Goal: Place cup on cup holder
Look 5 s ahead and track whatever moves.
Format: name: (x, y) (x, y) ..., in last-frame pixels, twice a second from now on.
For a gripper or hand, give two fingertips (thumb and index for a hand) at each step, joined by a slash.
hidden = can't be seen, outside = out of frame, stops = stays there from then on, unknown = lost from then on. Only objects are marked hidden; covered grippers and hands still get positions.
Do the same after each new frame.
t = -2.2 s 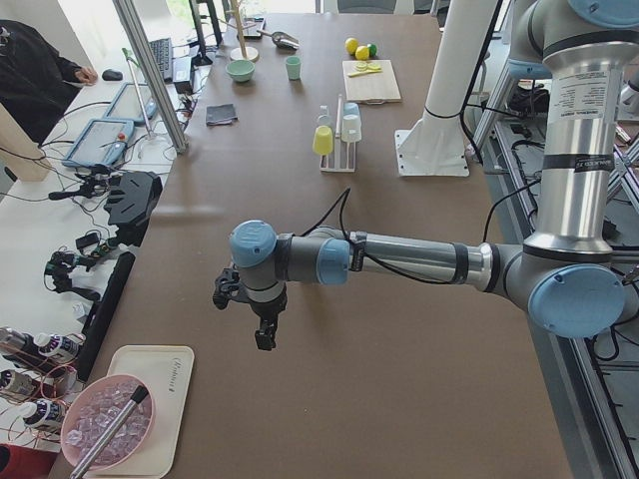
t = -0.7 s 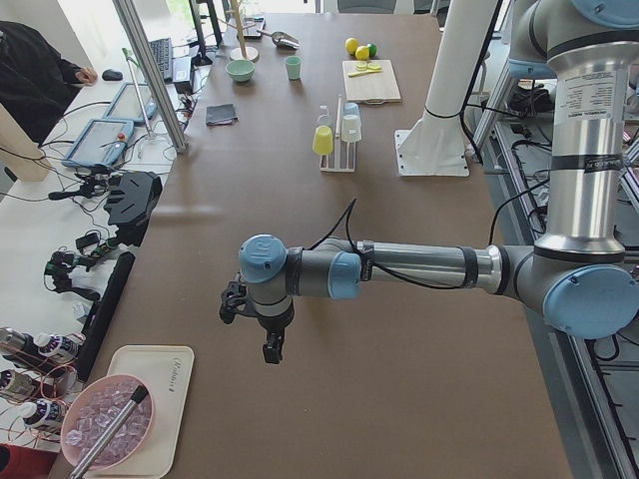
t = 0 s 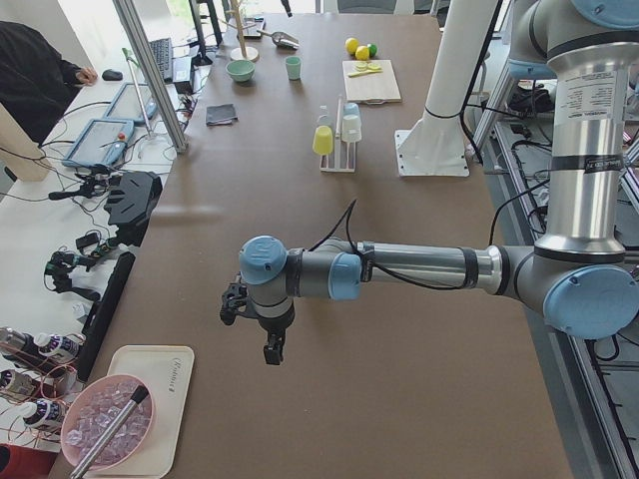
robot's left gripper: (279, 359)/(286, 323) (279, 358)/(286, 323) (274, 352)/(283, 317) (255, 316)/(265, 284) (249, 256)/(264, 233) (264, 249)/(280, 230) (271, 260)/(287, 242) (281, 273)/(294, 253) (287, 277)/(298, 256) (293, 278)/(303, 256) (299, 284)/(309, 262)
robot's right gripper: (291, 18)/(286, 6) (280, 35)/(272, 23) (279, 55)/(269, 44) (289, 65)/(275, 57) (294, 67)/(278, 63) (295, 72)/(279, 69) (296, 73)/(279, 71) (298, 73)/(281, 72) (301, 71)/(284, 70) stops

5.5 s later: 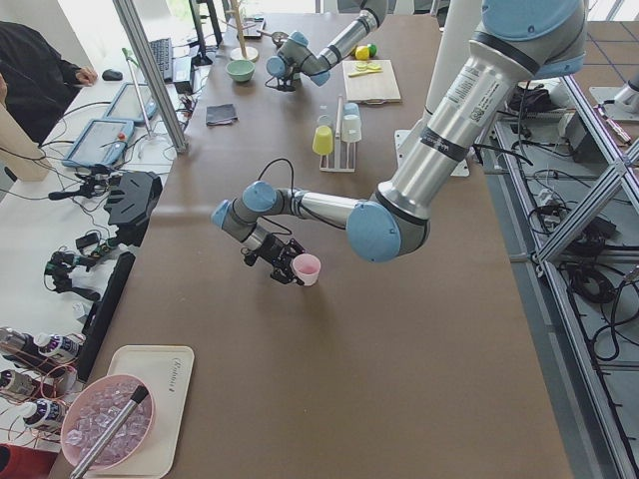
pink cup: (307, 268) (306, 249) (302, 215) (297, 178) (285, 146) (281, 122) (288, 109) (303, 103) (331, 105) (348, 106) (348, 108)
hand on the right: (88, 81)/(94, 83) (88, 81)/(94, 83) (88, 81)/(94, 83) (88, 81)/(94, 83) (88, 81)/(94, 83) (88, 81)/(94, 83) (88, 81)/(94, 83) (85, 81)/(91, 83) (77, 82)/(83, 85) (72, 83)/(79, 87) (73, 85)/(80, 89)
robot's left gripper: (304, 284)/(311, 268) (305, 269)/(312, 253) (294, 228)/(304, 213) (288, 191)/(301, 177) (269, 152)/(285, 141) (258, 118)/(274, 107) (265, 100)/(283, 90) (300, 94)/(317, 84) (333, 102)/(350, 94) (340, 105)/(357, 99) (337, 104)/(353, 98)
robot's right gripper: (304, 70)/(287, 69) (307, 69)/(290, 68) (307, 68)/(291, 68) (308, 67)/(292, 66) (308, 65)/(294, 64) (305, 61)/(292, 60) (302, 51)/(288, 49) (300, 45)/(287, 42) (296, 44)/(282, 40) (289, 47)/(276, 41) (282, 37)/(271, 31)

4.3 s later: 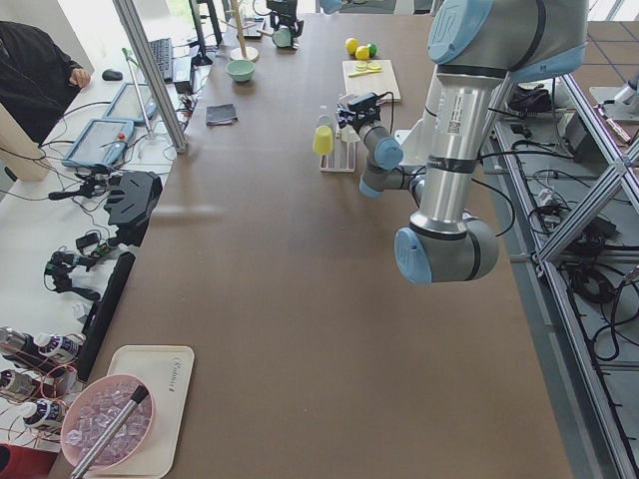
pink cup: (348, 107) (348, 106) (347, 110) (346, 113) (347, 121) (348, 130) (350, 138) (350, 141) hidden hidden (350, 141)
green cup: (283, 38) (281, 34) (283, 40) (284, 47) (292, 61) (301, 77) (309, 90) (314, 95) (317, 97) (320, 102) (323, 112)
robot's left gripper: (339, 105)/(355, 99) (339, 103)/(355, 97) (337, 107)/(353, 101) (337, 111)/(353, 105) (337, 113)/(352, 108) (338, 117)/(353, 111) (334, 119)/(355, 112) (333, 117)/(355, 110) (322, 112)/(344, 105) (296, 132)/(319, 125) (281, 169)/(303, 159)
robot's right gripper: (292, 46)/(278, 42) (286, 42)/(274, 36) (280, 37)/(270, 32) (284, 53)/(274, 49) (290, 71)/(279, 66) (301, 90)/(290, 83) (310, 99)/(299, 92) (315, 103)/(304, 96) (318, 106)/(307, 99) (320, 107)/(309, 100) (323, 107)/(310, 99)

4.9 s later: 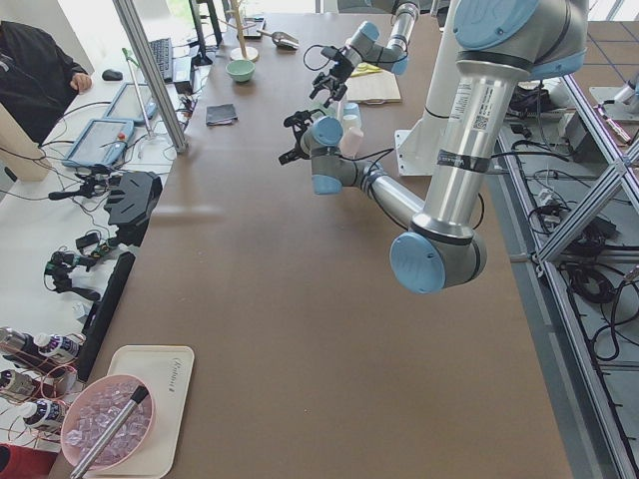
robot's left gripper: (286, 160)/(307, 150) (276, 193)/(295, 179) (270, 222)/(286, 205) (265, 274)/(272, 249) (279, 327)/(275, 295) (310, 363)/(301, 328) (304, 358)/(296, 322) (295, 355)/(286, 320) (298, 359)/(289, 324) stops
robot's right gripper: (322, 107)/(310, 99) (324, 107)/(311, 99) (325, 100)/(312, 92) (311, 78)/(298, 69) (312, 62)/(304, 53) (314, 40)/(316, 30) (325, 22)/(328, 13) (322, 12)/(325, 4) stops

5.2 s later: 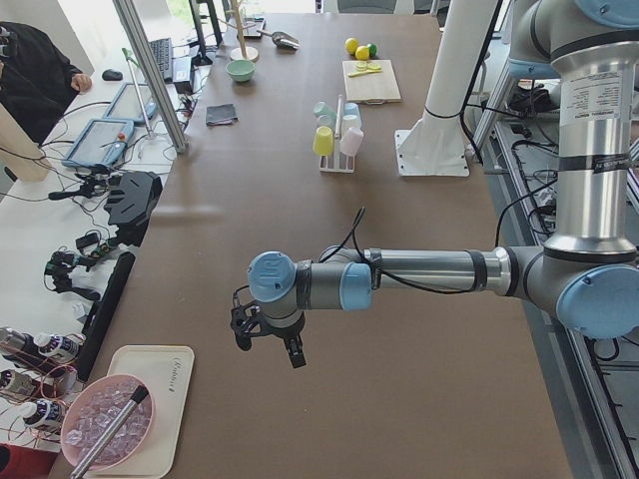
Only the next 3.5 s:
hand on the right: (73, 86)/(80, 90) (73, 86)/(80, 90) (73, 86)/(80, 90) (73, 86)/(80, 90) (73, 86)/(80, 90) (73, 86)/(80, 90) (80, 60)/(86, 62) (87, 32)/(93, 31)
robot's left gripper: (298, 359)/(289, 324) (298, 359)/(289, 324) (298, 359)/(289, 324) (298, 360)/(289, 325) (298, 360)/(289, 325) (292, 356)/(285, 321) (287, 354)/(282, 318) (286, 352)/(282, 316)

